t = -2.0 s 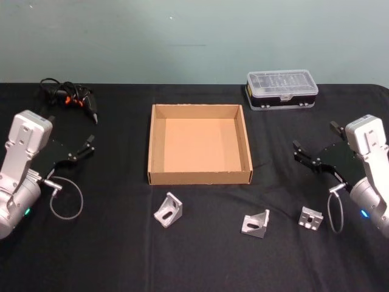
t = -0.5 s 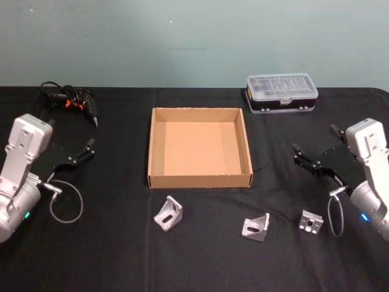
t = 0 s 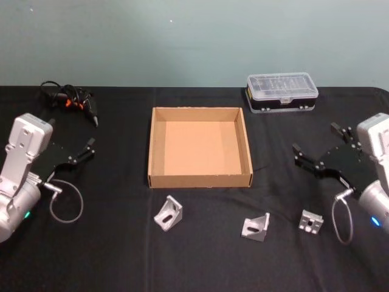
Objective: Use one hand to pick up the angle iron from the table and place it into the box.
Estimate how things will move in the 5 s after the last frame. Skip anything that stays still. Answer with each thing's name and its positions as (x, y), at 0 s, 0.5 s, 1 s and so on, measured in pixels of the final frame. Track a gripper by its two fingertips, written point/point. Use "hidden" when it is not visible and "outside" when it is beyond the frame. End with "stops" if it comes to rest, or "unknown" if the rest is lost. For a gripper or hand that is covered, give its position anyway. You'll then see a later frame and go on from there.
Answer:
small metal angle bracket: (311, 220) (311, 220) (311, 220) (311, 220) (311, 220) (312, 220) (313, 220) (310, 211) (284, 161) (248, 130) (223, 131)
robot's right gripper: (297, 146)/(333, 126) (316, 188)/(350, 164) (306, 226)/(335, 199) (297, 229)/(326, 204) (298, 229)/(326, 205) (304, 222)/(320, 209) (312, 218)/(315, 215) (311, 213)/(314, 210) (285, 162)/(288, 159) (248, 126)/(251, 124) (219, 129)/(221, 127)

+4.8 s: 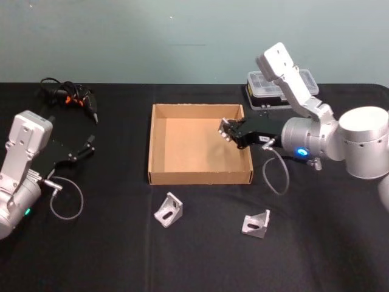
small metal angle bracket: (228, 130) (215, 133) (213, 138) (215, 143) stops
robot's right gripper: (227, 128)/(230, 126) (213, 132)/(215, 130) (211, 134)/(213, 132) (206, 138)/(216, 128) (201, 142)/(222, 124) (209, 150)/(232, 127) (239, 195)/(262, 165) (260, 245)/(280, 212) (255, 242)/(274, 210) (251, 245)/(270, 213) (253, 241)/(268, 215)

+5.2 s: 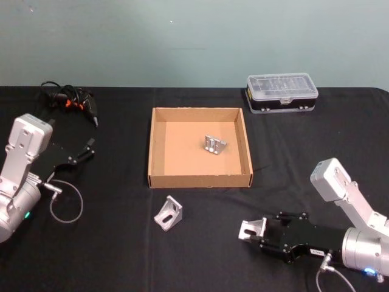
silver slotted angle bracket: (253, 231) (251, 231) (242, 215) (216, 178) (202, 155) (198, 150) (196, 148) (196, 158) stops
robot's right gripper: (254, 238)/(266, 218) (256, 235)/(265, 220) (249, 225)/(258, 209) (219, 185)/(228, 171) (205, 159)/(214, 147) (196, 151)/(206, 140) (196, 150)/(207, 140) (193, 154)/(210, 136) (191, 156)/(213, 134) (190, 158)/(212, 134) (178, 171)/(200, 142)

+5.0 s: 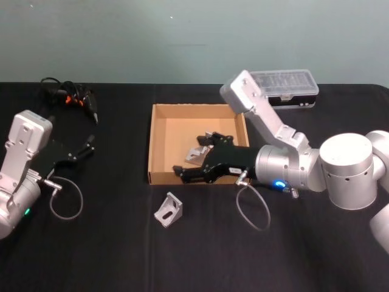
silver slotted angle bracket: (169, 211) (169, 211) (169, 211) (169, 211) (169, 211) (169, 211) (169, 211) (167, 204) (165, 197) (185, 161) (185, 139)
robot's right gripper: (178, 171)/(200, 142) (159, 210)/(178, 179) (161, 222)/(182, 192) (163, 221)/(184, 193) (161, 218)/(183, 190) (163, 216)/(180, 193) (169, 209)/(176, 200) (172, 205)/(174, 203) (171, 195)/(172, 192) (190, 154)/(192, 151) (193, 128)/(195, 126)

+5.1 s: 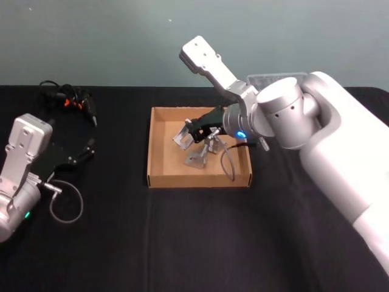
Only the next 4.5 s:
robot's right gripper: (192, 125)/(194, 123) (187, 123)/(189, 121) (185, 125)/(187, 123) (182, 127)/(189, 121) (172, 131)/(190, 114) (172, 130)/(197, 106) (181, 131)/(210, 107) (187, 129)/(218, 104) stops

